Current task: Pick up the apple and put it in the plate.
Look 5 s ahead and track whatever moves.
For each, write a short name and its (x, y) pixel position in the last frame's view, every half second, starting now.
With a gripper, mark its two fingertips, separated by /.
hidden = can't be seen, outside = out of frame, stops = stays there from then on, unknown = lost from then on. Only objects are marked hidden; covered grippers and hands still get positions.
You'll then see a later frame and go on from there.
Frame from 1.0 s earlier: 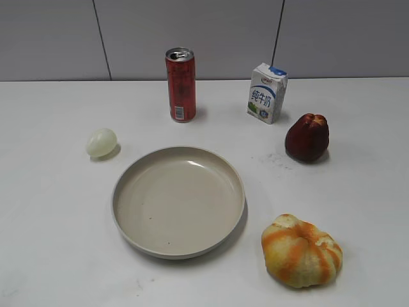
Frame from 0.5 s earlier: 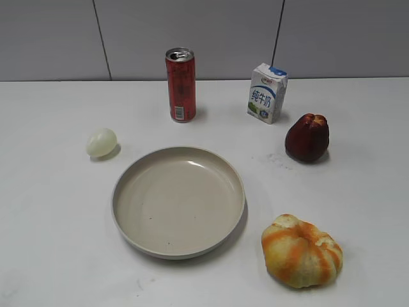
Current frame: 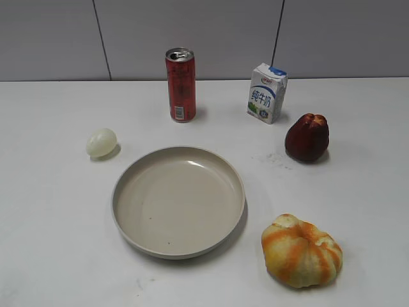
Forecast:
dark red apple: (307, 138) (307, 138) (307, 138) (308, 138) (300, 134) (257, 135) (194, 179) (184, 185) stops
robot's right gripper: outside (342, 85)/(382, 88) (309, 103)/(342, 102) (299, 128)/(330, 128) (302, 124)/(332, 125) (226, 123)/(257, 115) (171, 180)/(201, 166) (165, 164)/(203, 147) (243, 91)/(278, 83) (330, 66)/(367, 65) (390, 125)/outside

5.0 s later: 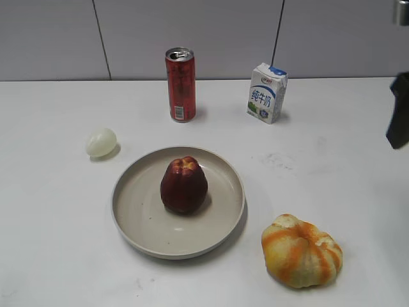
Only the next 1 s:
robot's right gripper: (398, 133)/outside outside outside

